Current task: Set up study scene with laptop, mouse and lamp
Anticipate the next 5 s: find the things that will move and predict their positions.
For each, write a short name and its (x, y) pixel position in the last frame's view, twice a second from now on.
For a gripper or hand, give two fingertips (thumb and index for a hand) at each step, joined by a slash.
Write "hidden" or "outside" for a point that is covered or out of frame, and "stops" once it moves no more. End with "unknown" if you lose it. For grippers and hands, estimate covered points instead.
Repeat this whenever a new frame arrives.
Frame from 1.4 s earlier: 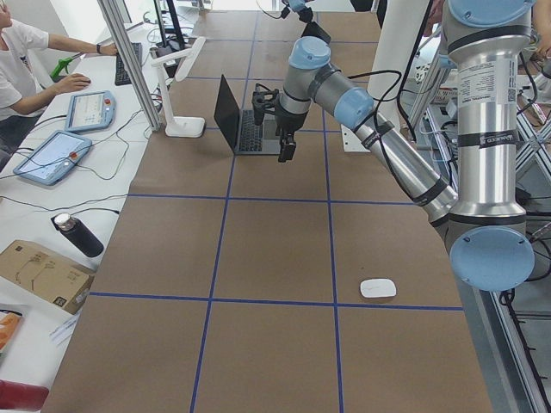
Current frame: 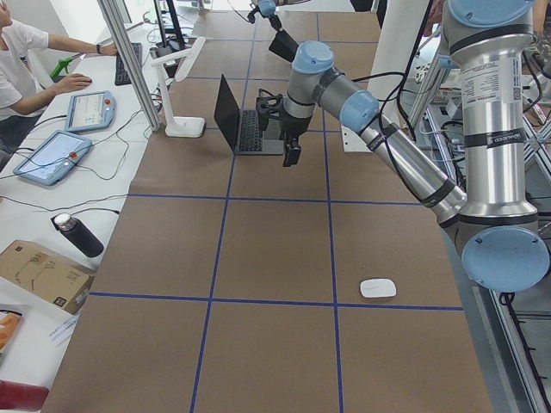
black mouse pad: (284, 46) (282, 59) (280, 71) (278, 79) (275, 85) (275, 88) (275, 89) stops
robot's right gripper: (285, 37)/(285, 37) (282, 51)/(282, 51) (277, 65)/(277, 65) (271, 74)/(271, 74) (268, 80)/(268, 80) (265, 84)/(265, 84) (264, 87)/(264, 87) (264, 87)/(262, 88) (258, 84)/(255, 86) (249, 77)/(245, 77) (249, 55)/(246, 51)

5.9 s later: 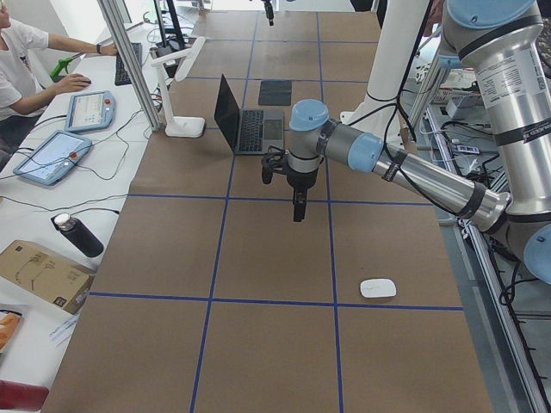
robot's left gripper: (297, 221)/(298, 197) (310, 271)/(309, 244) (326, 308)/(321, 279) (335, 319)/(329, 289) (344, 321)/(337, 292) (330, 317)/(325, 289) (324, 306)/(319, 279) (342, 306)/(335, 279) (353, 300)/(344, 274) (359, 298)/(349, 273) (368, 298)/(358, 273)

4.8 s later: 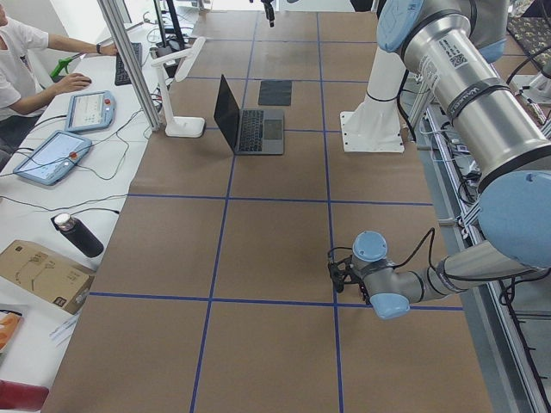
white computer mouse: (378, 288) (378, 288) (378, 288) (378, 288) (378, 288) (378, 288) (378, 288) (377, 284) (376, 273) (370, 244) (363, 208)
robot's left gripper: (364, 298)/(355, 273) (371, 298)/(363, 273) (374, 296)/(366, 272) (376, 298)/(367, 273) (378, 298)/(370, 274) (380, 299)/(372, 276) (381, 297)/(374, 277) (381, 295)/(375, 278) (379, 281)/(373, 265) (374, 253)/(369, 238) (367, 215)/(362, 202)

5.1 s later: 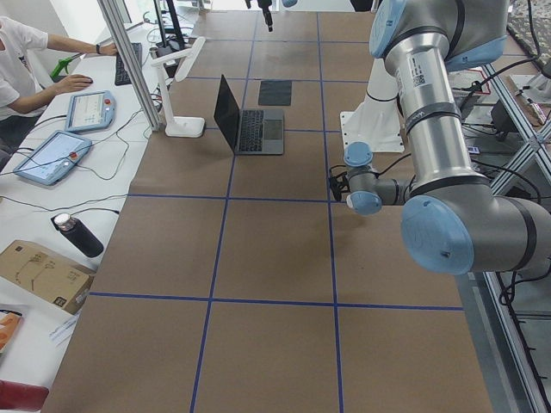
white computer mouse: (362, 200) (351, 181) (339, 161) (323, 140) (307, 119) (294, 100) (286, 88) (280, 86) (276, 85) (276, 88) (276, 92)
robot's left gripper: (365, 209)/(360, 196) (355, 189)/(351, 176) (340, 168)/(337, 156) (322, 145)/(320, 134) (306, 124)/(304, 114) (295, 108)/(294, 99) (286, 94)/(285, 85) (280, 90)/(280, 82) (276, 92)/(277, 84) stops

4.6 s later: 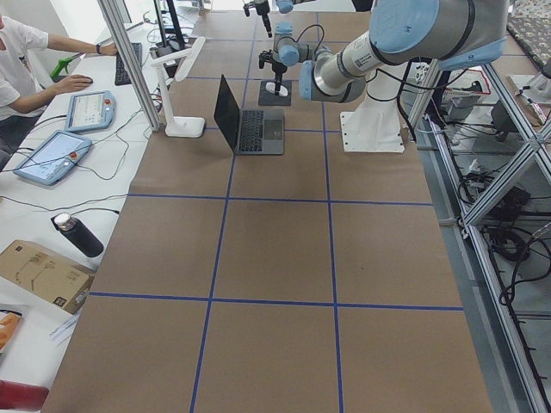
green-handled reacher stick: (98, 46) (98, 46) (98, 46) (98, 46) (98, 46) (98, 46) (98, 45) (98, 44) (84, 41) (66, 38) (60, 43)
hand on the left: (84, 77)/(93, 81) (84, 77)/(93, 81) (84, 77)/(93, 81) (84, 77)/(93, 81) (84, 77)/(93, 81) (84, 77)/(93, 81) (71, 72)/(80, 76) (54, 66)/(63, 68) (48, 69)/(57, 71) (45, 74)/(53, 76) (40, 81)/(48, 84)
hand on the right: (115, 54)/(122, 49) (115, 54)/(122, 49) (115, 54)/(122, 49) (114, 54)/(121, 49) (113, 52)/(119, 48) (111, 51)/(117, 47) (99, 50)/(104, 49) (83, 49)/(87, 53) (69, 51)/(73, 55) (55, 54)/(60, 58) (50, 64)/(54, 67)
robot's left gripper: (277, 95)/(277, 88) (277, 96)/(278, 88) (276, 95)/(277, 85) (272, 91)/(273, 80) (262, 111)/(266, 98) (247, 148)/(254, 132) (239, 204)/(250, 185) (238, 245)/(248, 221) (239, 261)/(249, 236) (238, 276)/(248, 249) (239, 278)/(248, 252)
robot's right gripper: (271, 37)/(269, 30) (271, 38)/(269, 31) (271, 38)/(269, 31) (269, 38)/(267, 31) (268, 39)/(266, 32) (266, 39)/(264, 32) (263, 34)/(262, 26) (264, 24)/(263, 16) (270, 18)/(270, 10) stops

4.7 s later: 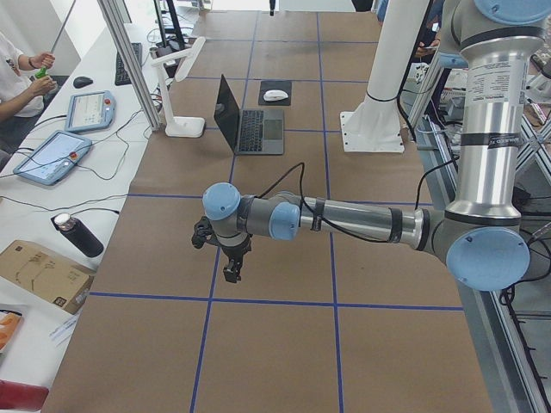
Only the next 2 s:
green-handled reacher stick: (59, 36) (61, 47) (64, 58) (66, 64) (68, 66)
hand on the left: (44, 77)/(52, 78) (38, 84)/(45, 87) (31, 92)/(39, 96) (29, 96)/(36, 101) (30, 96)/(37, 102)
hand on the right: (50, 55)/(54, 59) (51, 69)/(55, 73) (51, 83)/(55, 88) (51, 90)/(55, 95) (51, 90)/(54, 95)

